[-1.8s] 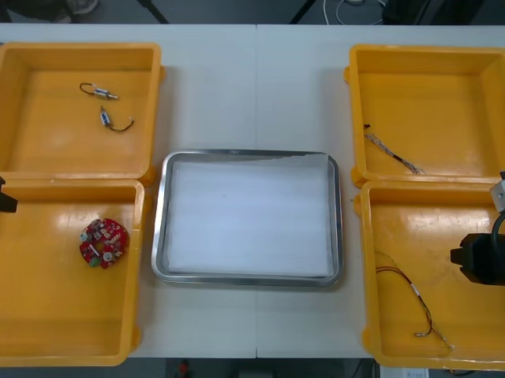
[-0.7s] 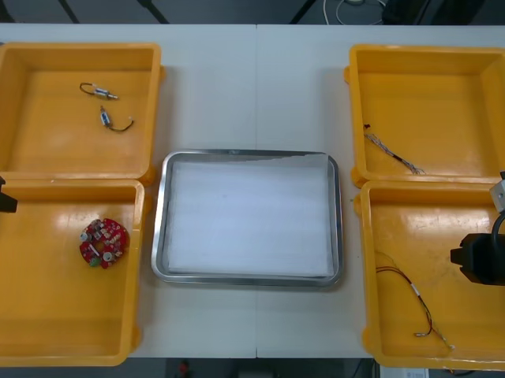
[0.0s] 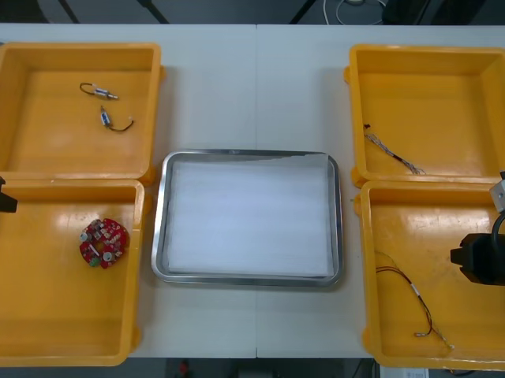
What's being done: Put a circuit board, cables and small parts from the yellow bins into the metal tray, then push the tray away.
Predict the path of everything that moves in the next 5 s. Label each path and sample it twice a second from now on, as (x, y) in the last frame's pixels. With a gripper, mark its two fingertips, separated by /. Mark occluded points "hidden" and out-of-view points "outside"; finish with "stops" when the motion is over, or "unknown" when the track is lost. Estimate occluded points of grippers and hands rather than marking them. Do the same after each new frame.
robot's left gripper: (15, 207)/outside (15, 207)/outside (15, 207)/outside (15, 207)/outside (15, 210)/outside (18, 213)/outside (42, 219)/(13, 221) (65, 225)/(39, 227) (84, 229)/(59, 231) (94, 234)/(71, 236) (95, 235)/(73, 237)
robot's right gripper: (452, 257)/(483, 259) (452, 257)/(483, 259) (452, 257)/(483, 259) (452, 257)/(483, 259) (451, 256)/(482, 258) (445, 269)/(476, 270) (425, 280)/(452, 278) (414, 289)/(437, 280) (410, 295)/(432, 285) (405, 302)/(427, 292) (405, 306)/(427, 296)

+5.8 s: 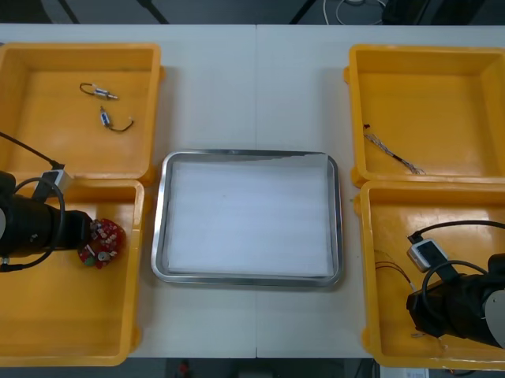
red round circuit board: (101, 244) (83, 233) (65, 222) (114, 212) (165, 224) (193, 234) stops
red, black and yellow cable: (412, 293) (437, 260) (462, 227) (451, 204) (429, 213) (426, 212) (431, 207) (432, 206) (399, 205) (358, 203) (317, 212)
robot's left gripper: (89, 235)/(82, 236) (53, 238)/(45, 239) (43, 216)/(34, 216) (104, 201)/(95, 201) (154, 212)/(146, 210) (185, 222)/(177, 220) (188, 226)/(180, 225) (196, 228)/(172, 223) (190, 223)/(163, 219) (169, 162)/(139, 161) (109, 118)/(79, 126)
robot's right gripper: (416, 300)/(416, 300) (450, 272)/(451, 271) (477, 230)/(478, 229) (466, 209)/(466, 209) (445, 218)/(445, 218) (440, 216)/(440, 215) (446, 210)/(446, 210) (447, 210)/(447, 209) (439, 205)/(439, 205) (386, 185)/(386, 185) (329, 208)/(330, 208)

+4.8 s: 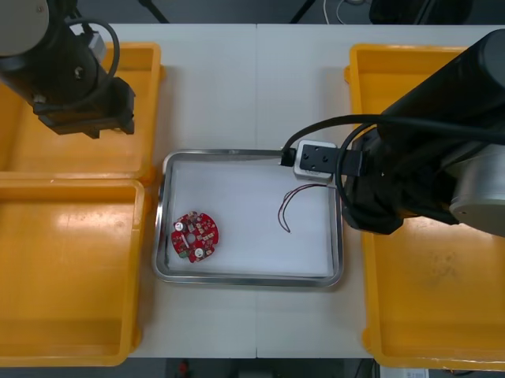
red, black and yellow cable: (333, 202) (294, 228) (272, 245) stops
small metal solenoid with wire: (111, 120) (111, 120) (111, 120) (111, 120) (111, 120) (109, 120) (107, 120) (108, 118) (115, 110) (148, 127) (169, 156)
robot's left gripper: (131, 131)/(101, 136) (97, 108)/(70, 117) (99, 99)/(75, 111) (110, 103)/(90, 115) (114, 112)/(93, 120) (116, 118)/(96, 125) (111, 121)/(104, 123) (102, 112)/(94, 115) (119, 111)/(110, 111) (158, 135)/(148, 136) (190, 166)/(181, 166)
robot's right gripper: (346, 193)/(347, 193) (308, 224)/(309, 224) (283, 239)/(283, 239) (282, 241)/(282, 240) (283, 250)/(286, 224) (293, 217)/(300, 190) (319, 162)/(335, 139) (371, 141)/(392, 121) (414, 141)/(435, 125) (421, 142)/(440, 128) (413, 148)/(432, 136)

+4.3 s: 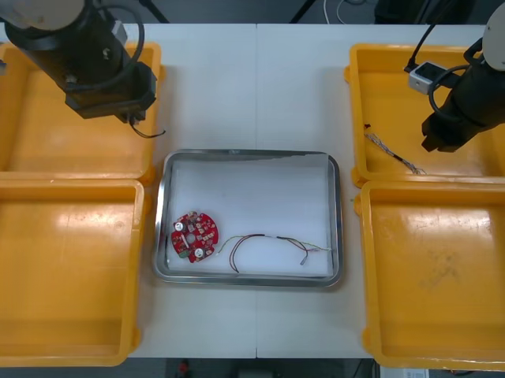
grey twisted wire bundle: (392, 153) (392, 153) (392, 153) (392, 153) (392, 153) (394, 151) (401, 143) (408, 135) (393, 108) (334, 137) (303, 179)
small metal solenoid with wire: (139, 115) (161, 145) (182, 174) (192, 188) (195, 191) stops
robot's left gripper: (142, 119)/(132, 120) (181, 157)/(172, 157) (192, 181)/(183, 180) (199, 188)/(176, 186) (204, 191)/(179, 188) (186, 163)/(158, 163) (148, 122)/(120, 128) (120, 96)/(97, 109) (106, 86)/(86, 100) (117, 88)/(99, 103) (120, 87)/(104, 100)
robot's right gripper: (425, 148)/(445, 132) (417, 142)/(436, 129) (408, 151)/(426, 139) (400, 158)/(417, 145) (396, 162)/(413, 149) (396, 167)/(412, 155) (403, 159)/(403, 159) (413, 149)/(413, 149) (405, 108)/(406, 108) (342, 136)/(343, 135) (313, 180)/(313, 180)

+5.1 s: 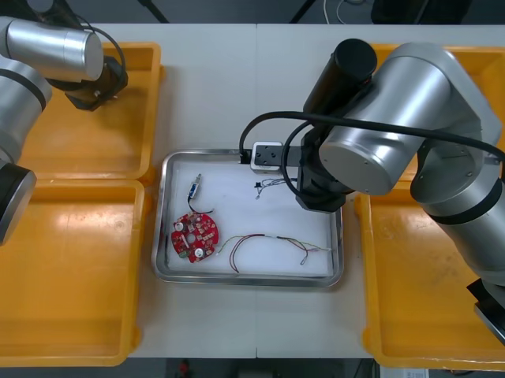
grey twisted wire bundle: (298, 187) (281, 193) (277, 198) stops
small metal solenoid with wire: (99, 92) (101, 92) (103, 94) (93, 83) (114, 92) (143, 106) (174, 134) (201, 162) (209, 174) (218, 186) (221, 191)
robot's left gripper: (120, 87)/(103, 100) (112, 93)/(107, 96) (112, 100)/(107, 103) (99, 88)/(93, 92) (117, 88)/(109, 91) (151, 109)/(142, 111) (184, 153)/(175, 152) (208, 180)/(200, 179) (215, 192)/(207, 190) (225, 195)/(201, 191) (217, 187)/(190, 182)
robot's right gripper: (306, 183)/(306, 182) (286, 191)/(286, 191) (285, 204)/(288, 186) (296, 210)/(299, 184) (304, 180)/(319, 155) (348, 184)/(372, 167) (411, 186)/(440, 179) (460, 219)/(492, 217) (481, 247)/outside (475, 249)/outside (471, 237)/(503, 238)

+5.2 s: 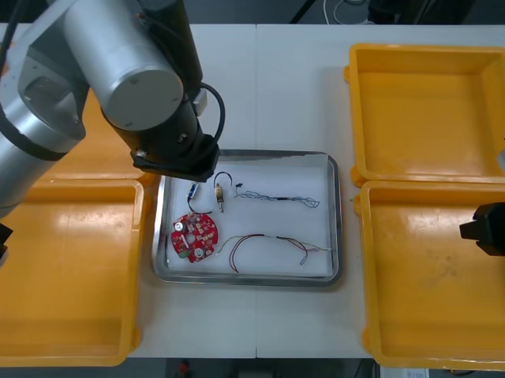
red round circuit board: (195, 237) (195, 237) (195, 237) (195, 237) (195, 237) (195, 238) (194, 239) (194, 236) (195, 220) (195, 198) (200, 176)
red, black and yellow cable: (271, 246) (271, 246) (271, 246) (271, 246) (271, 246) (271, 248) (271, 249) (271, 248) (270, 233) (271, 210) (274, 185)
grey twisted wire bundle: (277, 198) (277, 198) (277, 198) (277, 198) (277, 198) (277, 199) (277, 200) (278, 199) (278, 184) (277, 163) (279, 142)
small metal solenoid with wire: (196, 194) (196, 194) (196, 194) (196, 194) (196, 194) (197, 194) (197, 195) (198, 193) (199, 179) (198, 159) (202, 139)
small metal solenoid with wire: (221, 191) (221, 191) (221, 191) (221, 191) (221, 191) (221, 192) (221, 194) (222, 192) (223, 177) (223, 157) (226, 136)
metal tray with white liner: (248, 217) (248, 217) (248, 217) (248, 217) (248, 217) (248, 218) (248, 220) (248, 218) (249, 203) (248, 181) (252, 158)
robot's left gripper: (204, 179)/(176, 174) (136, 156)/(106, 157) (62, 169)/(33, 169) (20, 194)/outside (10, 206)/outside (8, 217)/outside stops
robot's right gripper: (461, 233)/(491, 231) (408, 214)/(433, 202) (330, 227)/(349, 205) (283, 256)/(293, 228) (254, 279)/(259, 251) (251, 297)/(254, 270) (247, 299)/(250, 271) (246, 288)/(247, 279) (247, 268)/(248, 260) (248, 242)/(248, 235) (255, 208)/(255, 202)

